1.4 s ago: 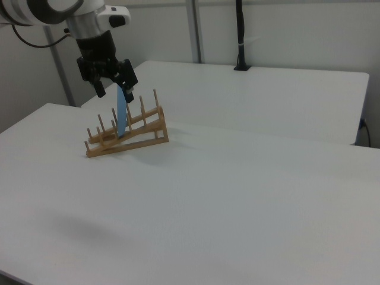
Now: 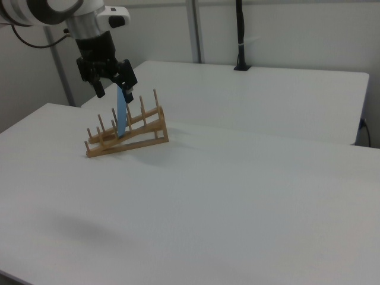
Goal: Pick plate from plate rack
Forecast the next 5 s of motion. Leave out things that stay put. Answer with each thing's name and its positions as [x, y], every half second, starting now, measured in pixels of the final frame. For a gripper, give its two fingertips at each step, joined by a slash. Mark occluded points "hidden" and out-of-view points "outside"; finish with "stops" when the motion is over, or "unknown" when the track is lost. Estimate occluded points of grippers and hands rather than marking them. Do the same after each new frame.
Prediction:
gripper: [130, 101]/[104, 97] [129, 101]/[104, 97] [131, 103]/[102, 102] [134, 97]/[105, 98] [138, 86]/[113, 86] [129, 78]/[109, 80] [131, 91]/[114, 95] [126, 96]/[112, 99] [125, 100]/[115, 102] [123, 103]/[121, 104] [124, 102]/[122, 103]

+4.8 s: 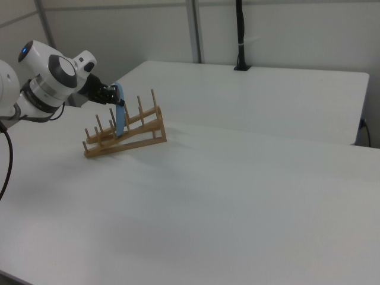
blue plate: [120, 110] [120, 93] [114, 91] [107, 106] [103, 134] [99, 162] [110, 177] [120, 192] [128, 201] [130, 201] [132, 202]
gripper: [123, 103]/[122, 104] [125, 91]/[123, 91] [122, 78]/[120, 78] [107, 99]/[105, 99] [101, 124]/[98, 124] [126, 156]/[123, 155] [142, 180]/[140, 179] [153, 196]/[151, 196] [165, 202]/[144, 197] [166, 160]/[140, 150] [134, 124]/[112, 110]

